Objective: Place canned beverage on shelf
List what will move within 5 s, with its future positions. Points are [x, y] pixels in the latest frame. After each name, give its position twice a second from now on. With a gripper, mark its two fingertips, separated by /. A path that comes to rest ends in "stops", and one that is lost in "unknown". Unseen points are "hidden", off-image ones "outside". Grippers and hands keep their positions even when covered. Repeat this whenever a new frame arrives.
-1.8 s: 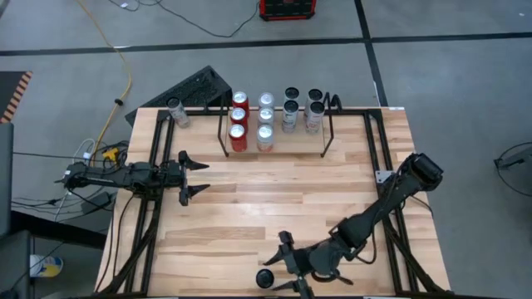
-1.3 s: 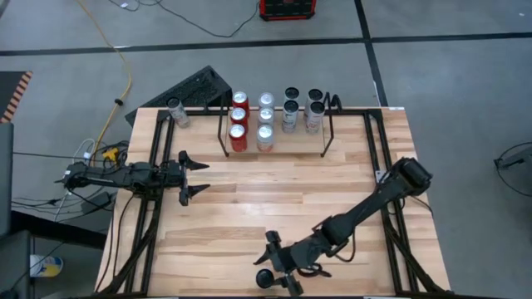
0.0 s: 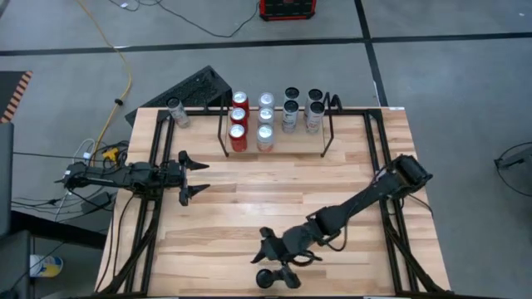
silver can with black lid: [265, 278] [265, 278] [265, 278] [265, 278] [265, 278] [265, 278] [265, 278] [267, 271] [287, 249] [307, 218] [304, 204]
robot's right gripper: [261, 285]/[253, 267] [279, 289]/[270, 267] [266, 281]/[260, 259] [266, 288]/[256, 257] [266, 295]/[258, 266] [261, 295]/[254, 267] [259, 292]/[253, 267] [258, 285]/[255, 269] [274, 259]/[276, 242] [299, 214]/[307, 203] [294, 201]/[302, 190]

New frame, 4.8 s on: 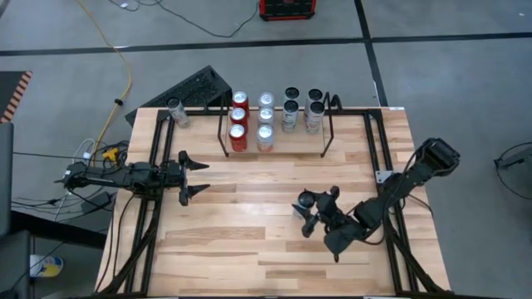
robot's right gripper: [295, 202]/[303, 192] [296, 199]/[305, 189] [292, 198]/[301, 190] [288, 204]/[298, 192] [281, 209]/[292, 193] [290, 208]/[297, 189] [300, 224]/[299, 202] [294, 212]/[295, 192] [295, 216]/[295, 196] [295, 213]/[296, 195] [295, 210]/[298, 198]

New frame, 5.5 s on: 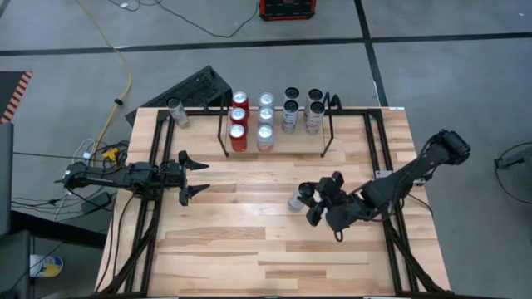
silver can with black lid: [300, 198] [295, 178] [285, 178] [283, 180] [280, 183] [278, 185] [277, 188] stops
robot's right gripper: [299, 195]/[306, 185] [295, 172]/[305, 165] [283, 169]/[294, 162] [275, 171]/[287, 164] [273, 174]/[285, 166] [271, 173]/[283, 165] [271, 178]/[281, 167] [270, 177]/[280, 167] [268, 178]/[279, 168] [266, 183]/[280, 166] [264, 189]/[271, 166]

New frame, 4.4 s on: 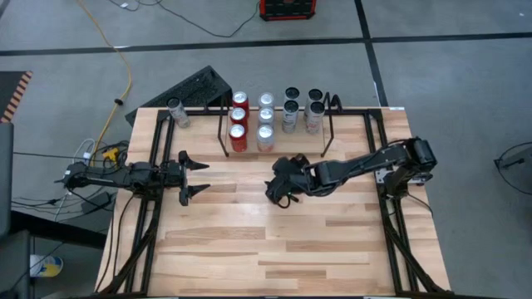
silver can with black lid: [277, 190] [277, 190] [277, 190] [277, 190] [277, 190] [277, 190] [277, 190] [277, 190] [278, 189] [283, 180] [281, 175]
robot's right gripper: [266, 180]/[280, 165] [262, 183]/[273, 162] [287, 199]/[287, 175] [279, 192]/[275, 168] [278, 192]/[276, 172] [274, 188]/[274, 168] [279, 196]/[279, 177] [277, 195]/[277, 177] [277, 194]/[280, 180] [280, 182]/[290, 175] [272, 168]/[286, 165]

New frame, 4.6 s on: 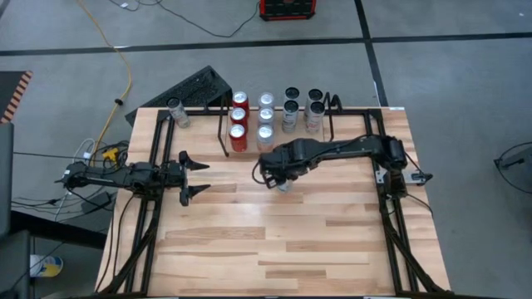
silver can with black lid: [283, 179] [281, 173] [278, 169] [278, 169] [278, 169] [278, 169] [278, 169] [277, 169] [278, 169] stops
robot's right gripper: [281, 178]/[292, 172] [272, 168]/[286, 165] [272, 168]/[288, 165] [268, 166]/[287, 159] [274, 164]/[283, 148] [279, 174]/[277, 154] [281, 169]/[277, 149] [282, 173]/[276, 156] [285, 172]/[275, 158] [286, 172]/[275, 159] [287, 172]/[280, 162]

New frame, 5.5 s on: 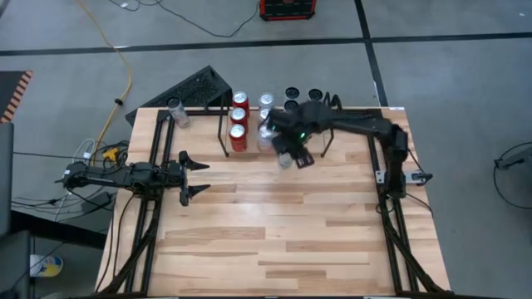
silver can with black lid: [285, 154] [292, 132] stops
robot's right gripper: [293, 157]/[288, 145] [302, 132]/[301, 120] [297, 135]/[296, 124] [296, 136]/[295, 124] [295, 134]/[295, 122] [296, 135]/[296, 124] [296, 136]/[295, 124] [296, 137]/[295, 123] [296, 137]/[295, 122] [294, 131]/[294, 116] [298, 136]/[298, 119]

